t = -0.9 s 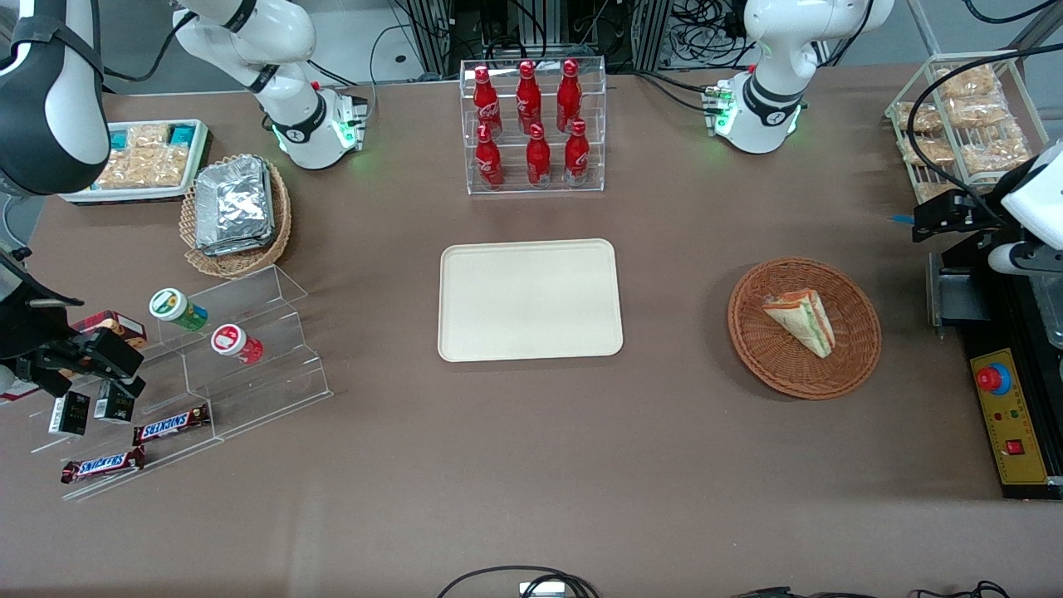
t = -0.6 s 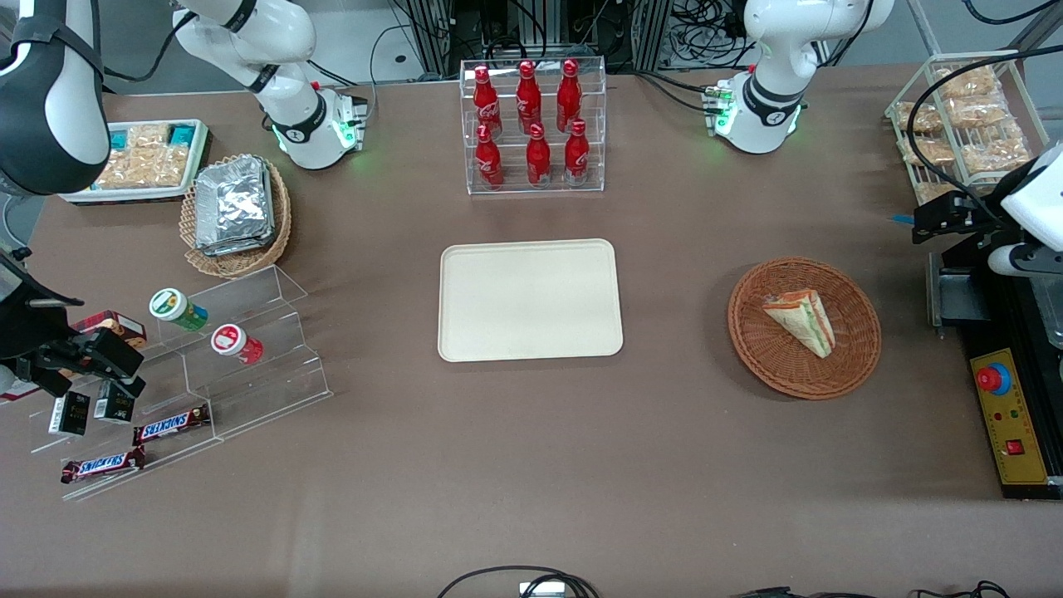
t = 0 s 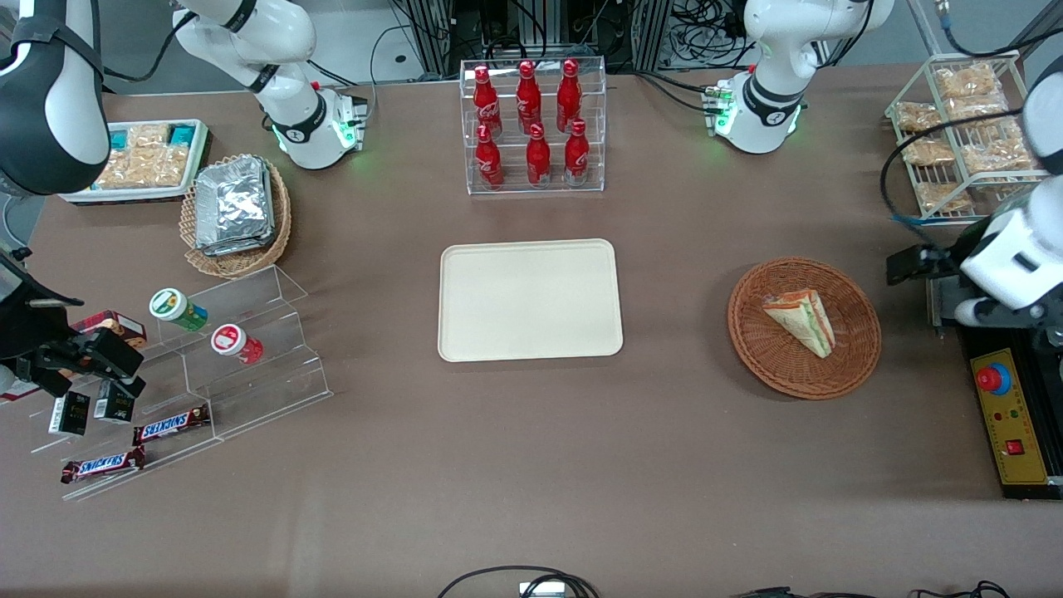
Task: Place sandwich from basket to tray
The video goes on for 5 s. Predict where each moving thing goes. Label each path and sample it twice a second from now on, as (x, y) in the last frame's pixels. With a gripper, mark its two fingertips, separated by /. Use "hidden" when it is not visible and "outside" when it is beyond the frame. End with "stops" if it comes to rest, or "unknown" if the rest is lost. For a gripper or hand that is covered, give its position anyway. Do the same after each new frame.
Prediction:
wrapped triangular sandwich: (802, 321) (802, 321) (802, 321) (802, 321) (802, 321) (807, 322) (815, 325) (823, 327) (779, 324) (730, 320) (670, 307)
gripper: (892, 279)/(958, 279) (848, 317)/(905, 310) (811, 326)/(857, 311) (797, 322)/(839, 304) (786, 326)/(823, 305) (784, 323)/(812, 305) (792, 318)/(806, 311) (815, 315)/(824, 311) (775, 319)/(786, 317) (715, 298)/(726, 297) (651, 282)/(662, 283)

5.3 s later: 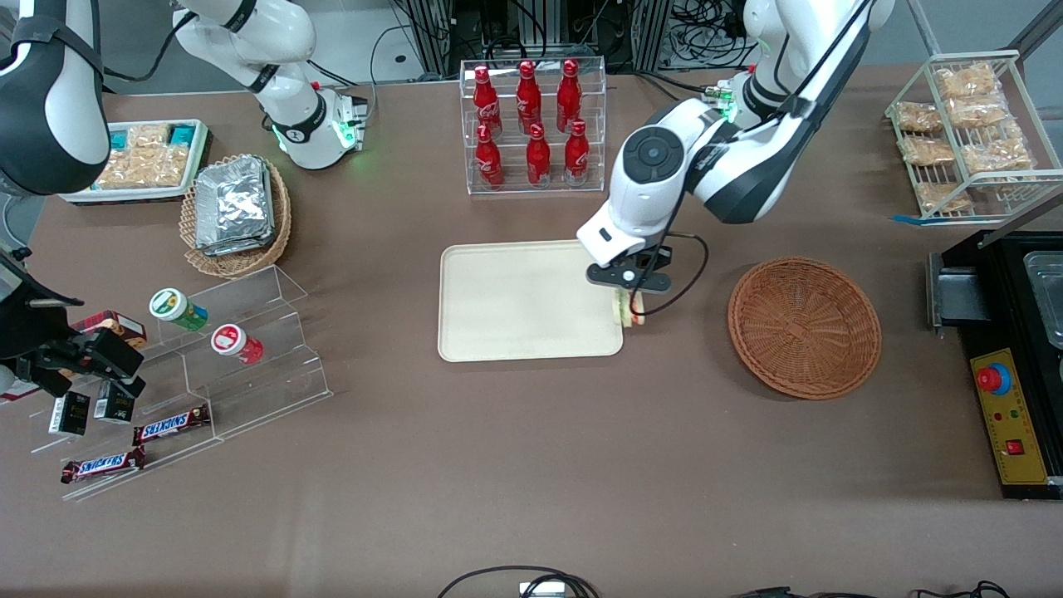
wrapped triangular sandwich: (631, 297) (597, 288) (585, 286) stops
gripper: (621, 270)/(630, 271) (588, 261)/(596, 263) (578, 269)/(585, 270) (575, 269)/(586, 271) (569, 270)/(594, 275) (562, 284)/(604, 290) (606, 332)/(656, 326) (680, 358)/(733, 340) (734, 359)/(790, 340) (821, 322)/(886, 310) (884, 261)/(956, 259)

